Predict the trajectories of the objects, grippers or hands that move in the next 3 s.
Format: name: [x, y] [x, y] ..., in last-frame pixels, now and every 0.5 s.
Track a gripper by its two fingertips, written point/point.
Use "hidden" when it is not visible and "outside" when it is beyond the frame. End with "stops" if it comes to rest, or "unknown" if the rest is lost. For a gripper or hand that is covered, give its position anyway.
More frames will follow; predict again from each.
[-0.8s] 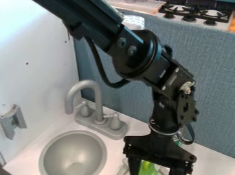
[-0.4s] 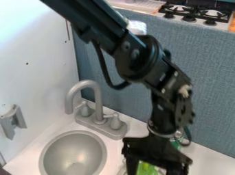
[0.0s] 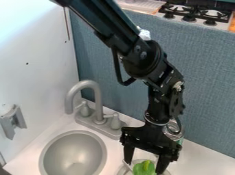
green toy bell pepper: [144, 172] [144, 172] [143, 172] [144, 172] [175, 157] [182, 164] [188, 171]
black robot gripper: [128, 164]/[159, 174] [130, 165]/[157, 174] [133, 166]/[155, 174] [140, 168]/[148, 172] [173, 151]/[180, 154] [179, 159]/[186, 162] [186, 168]/[193, 171]

